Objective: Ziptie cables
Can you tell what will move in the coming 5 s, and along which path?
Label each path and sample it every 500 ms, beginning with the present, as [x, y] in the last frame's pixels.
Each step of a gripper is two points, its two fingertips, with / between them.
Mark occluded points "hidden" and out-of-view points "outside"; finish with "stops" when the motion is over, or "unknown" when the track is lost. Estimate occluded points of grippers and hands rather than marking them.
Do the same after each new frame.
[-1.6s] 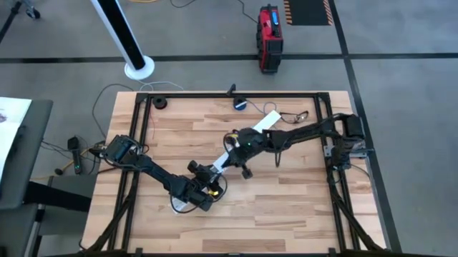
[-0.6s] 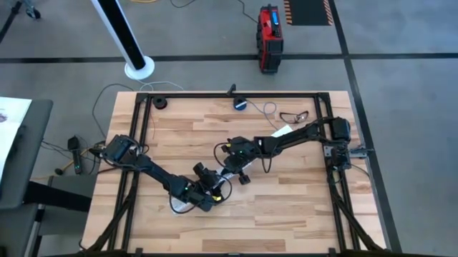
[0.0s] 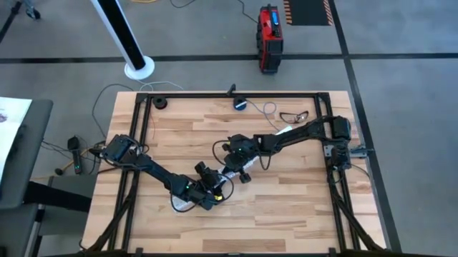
white slotted cable duct: [233, 168] [230, 168] [227, 168] [225, 161] [231, 166] [236, 169] stops
right gripper: [223, 171]/[226, 173] [221, 170]/[224, 172] [219, 168]/[222, 171] [217, 166]/[220, 168] [222, 170]/[225, 172] [229, 170]/[232, 172] [233, 168]/[236, 170] [234, 169]/[238, 171] [235, 171]/[239, 173] stops

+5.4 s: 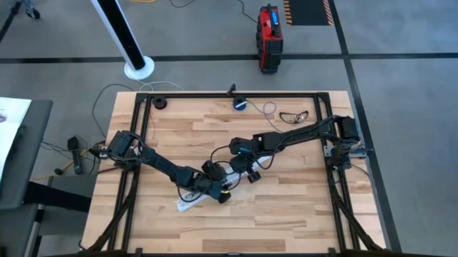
white slotted cable duct: [238, 170] [238, 171] [238, 171] [240, 171] [240, 171] [248, 180] stops
left gripper: [221, 172]/[232, 182] [217, 177]/[227, 186] [214, 183]/[223, 191] [217, 184]/[225, 192] [219, 186]/[226, 192] [223, 189]/[228, 195] stops
right gripper: [236, 174]/[240, 176] [236, 174]/[240, 176] [236, 174]/[240, 176] [237, 173]/[240, 176] [236, 173]/[240, 175] [233, 167]/[237, 169] [242, 165]/[247, 167] [242, 181]/[247, 184] [239, 182]/[244, 184] [240, 184]/[245, 186] [240, 186]/[245, 188]

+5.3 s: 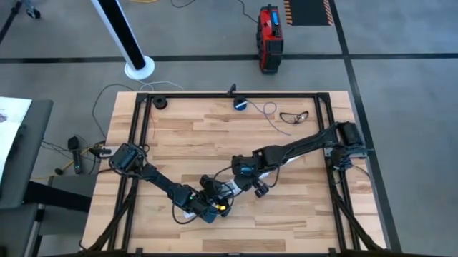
white slotted cable duct: [248, 179] [248, 180] [248, 180] [248, 179] [248, 180] [249, 180] [251, 184] [254, 190] stops

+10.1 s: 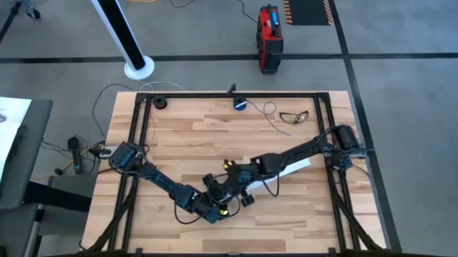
white slotted cable duct: [250, 183] [250, 183] [250, 183] [251, 182] [254, 186] [255, 185] [255, 183] [255, 183] [251, 184] [247, 182] [242, 178]
left gripper: [224, 191]/[228, 196] [225, 190]/[229, 195] [226, 189]/[230, 194] [228, 188]/[233, 193] [231, 189]/[235, 194] [232, 188]/[236, 193] [232, 186]/[237, 192] [232, 185]/[237, 191] [226, 188]/[234, 195] [218, 193]/[226, 200] [216, 196]/[224, 202]
right gripper: [228, 195]/[233, 197] [230, 194]/[234, 196] [231, 193]/[235, 195] [230, 192]/[235, 194] [235, 190]/[239, 192] [236, 190]/[240, 192] [237, 191]/[241, 193] [237, 191]/[241, 194] [235, 192]/[239, 194] [234, 191]/[238, 193] [232, 188]/[237, 190]

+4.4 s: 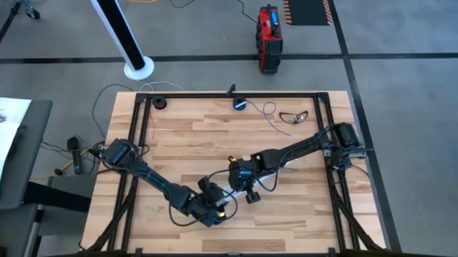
white slotted cable duct: [248, 183] [243, 179] [238, 176] [238, 171] [235, 170] [232, 171] [231, 170] [232, 172] [232, 173] [234, 174] [237, 170]
left gripper: [218, 192]/[226, 199] [216, 195]/[224, 202] [215, 196]/[223, 202] [213, 191]/[218, 195] [210, 190]/[215, 194] [210, 191]/[215, 196] [208, 191]/[213, 195] [206, 190]/[211, 194] [204, 189]/[209, 193] [203, 188]/[208, 193] [205, 185]/[211, 190]
right gripper: [234, 191]/[238, 193] [233, 189]/[237, 191] [230, 185]/[235, 187] [233, 191]/[237, 193] [231, 196]/[235, 198] [225, 195]/[229, 197] [216, 195]/[220, 197] [224, 181]/[228, 183] [232, 166]/[236, 168] [238, 158]/[242, 161] [240, 155]/[244, 157]

